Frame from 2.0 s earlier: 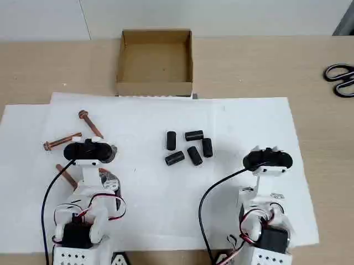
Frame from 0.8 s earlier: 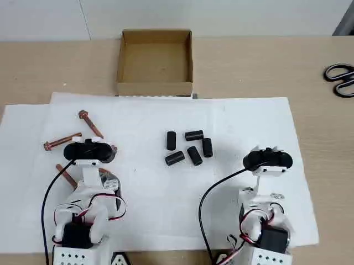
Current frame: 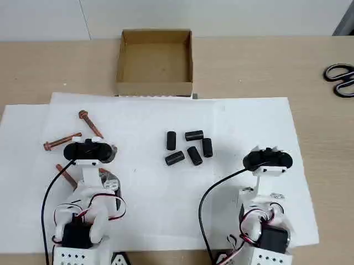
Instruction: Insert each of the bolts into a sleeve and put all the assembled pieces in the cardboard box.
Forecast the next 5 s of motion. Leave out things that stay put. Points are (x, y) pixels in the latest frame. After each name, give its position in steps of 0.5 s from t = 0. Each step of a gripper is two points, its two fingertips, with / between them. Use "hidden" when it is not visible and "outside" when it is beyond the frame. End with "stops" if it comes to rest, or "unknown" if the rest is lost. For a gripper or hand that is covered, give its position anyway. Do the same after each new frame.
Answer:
left gripper: (106, 146)/(113, 146) (106, 146)/(113, 146) (106, 146)/(113, 146) (106, 146)/(113, 146) (106, 146)/(113, 146) (97, 140)/(104, 139) (92, 133)/(99, 133) (88, 127)/(95, 127) (85, 122)/(92, 122) stops
right gripper: (253, 160)/(246, 159) (253, 160)/(246, 159) (253, 160)/(246, 159) (253, 160)/(246, 159) (253, 160)/(246, 159) (253, 160)/(246, 159) (253, 160)/(246, 159) (253, 160)/(246, 159) (254, 160)/(247, 159) (258, 158)/(251, 157) (263, 156)/(256, 156)

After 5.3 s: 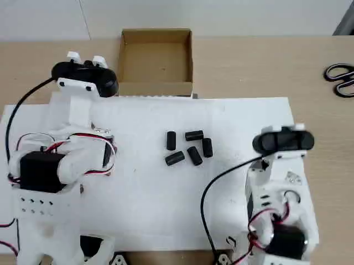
black sleeve: (207, 147) (207, 147) (207, 147) (207, 147) (207, 147) (207, 147) (210, 147) (214, 146) (219, 144) (246, 140) (266, 156)
left gripper: (87, 123)/(94, 124) (80, 131)/(87, 132) (74, 140)/(81, 140) (79, 141)/(87, 141) (84, 142)/(92, 142) (86, 142)/(95, 142) (87, 143)/(95, 143) (88, 144)/(96, 144) (89, 145)/(98, 145) (74, 139)/(83, 136) (73, 140)/(84, 133)
right gripper: (265, 155)/(258, 155) (240, 144)/(233, 144) (215, 132)/(207, 134) (218, 138)/(205, 139) (218, 143)/(202, 144) (214, 145)/(201, 146) (215, 143)/(204, 145) (219, 141)/(209, 143) (224, 140)/(213, 141) (252, 137)/(241, 136) (272, 154)/(261, 152)

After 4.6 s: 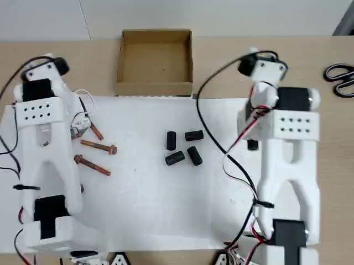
copper bolt: (91, 124) (91, 124) (91, 124) (91, 124) (91, 125) (96, 122) (107, 101) (115, 114) (120, 127) (126, 130) (138, 136)
black sleeve: (253, 140) (269, 161) (269, 161) (269, 161) (269, 161) (269, 161) (238, 150) (217, 159) (213, 171) hidden (179, 173)
left gripper: (70, 139)/(79, 135) (74, 140)/(86, 133) (74, 122)/(87, 114) (77, 124)/(91, 117) (84, 124)/(91, 119) (91, 118)/(98, 115) (103, 96)/(110, 94) (111, 107)/(118, 106) (115, 118)/(123, 116) (116, 119)/(125, 115) (126, 127)/(136, 121)
right gripper: (259, 137)/(248, 135) (275, 158)/(264, 156) (275, 158)/(264, 156) (275, 158)/(264, 156) (275, 158)/(264, 156) (275, 158)/(264, 156) (243, 146)/(231, 147) (222, 153)/(210, 158) (217, 165)/(205, 172) (208, 167)/(195, 175) (182, 166)/(170, 175)

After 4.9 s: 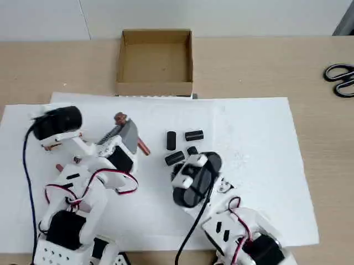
copper bolt: (133, 134) (157, 145) (161, 149) (161, 148) (160, 145) (164, 148) (168, 161) (171, 169) (175, 173) (178, 175) (178, 175)
left gripper: (121, 125)/(131, 119) (145, 134)/(156, 129) (150, 137)/(161, 132) (150, 136)/(161, 131) (149, 133)/(160, 128) (154, 136)/(165, 131) (159, 150)/(170, 147) (163, 160)/(176, 156) (166, 163)/(182, 163) (162, 159)/(183, 166) (149, 150)/(167, 155)
right gripper: (184, 166)/(172, 175) (176, 166)/(164, 175) (176, 165)/(165, 175) (176, 165)/(165, 175) (177, 166)/(164, 175) (177, 166)/(165, 175) (179, 164)/(167, 174) stops

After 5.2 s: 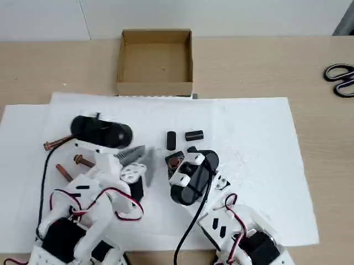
copper bolt: (178, 175) hidden (228, 155) (214, 117) (201, 79) (190, 48) hidden hidden hidden hidden (180, 70)
black sleeve: (178, 173) hidden (227, 152) (214, 114) (200, 76) (189, 46) hidden hidden hidden hidden (180, 68)
left gripper: (145, 147)/(153, 148) (70, 151)/(77, 150) (74, 156)/(80, 155) (80, 154)/(87, 154) (87, 153)/(94, 152) (93, 152)/(100, 151) (93, 152)/(100, 151) (93, 152)/(100, 151) (92, 152)/(99, 151) (90, 152)/(97, 151) (89, 152)/(96, 151)
right gripper: (181, 163)/(169, 173) (214, 158)/(202, 165) (231, 145)/(218, 148) (218, 108)/(206, 112) (204, 72)/(194, 75) (193, 45)/(183, 49) (189, 56)/(178, 61) (186, 68)/(173, 72) (182, 84)/(168, 90) (177, 109)/(161, 115) (175, 127)/(157, 134)

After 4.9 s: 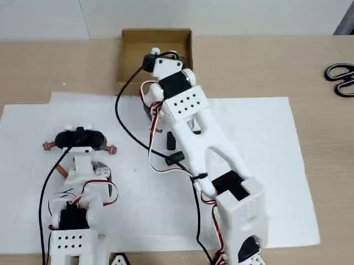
black sleeve: (171, 140) (171, 140) (171, 140) (166, 141) (166, 142) (165, 142) (182, 115) (227, 125) (259, 149) (264, 157) (264, 160)
left gripper: (89, 152)/(96, 151) (90, 152)/(96, 151) (90, 152)/(96, 151) (90, 152)/(96, 151) (90, 152)/(96, 151) (90, 152)/(96, 151) (85, 152)/(91, 151) (80, 145)/(87, 145) (75, 150)/(81, 154) (72, 152)/(76, 160) (70, 152)/(72, 165)
right gripper: (174, 125)/(157, 132) (176, 133)/(156, 140) (175, 136)/(155, 142) (170, 137)/(159, 142) (170, 138)/(160, 142) (169, 139)/(159, 142) (187, 113)/(176, 113) (234, 124)/(223, 120) (266, 150)/(255, 143) (271, 157)/(260, 150) (271, 160)/(260, 153)

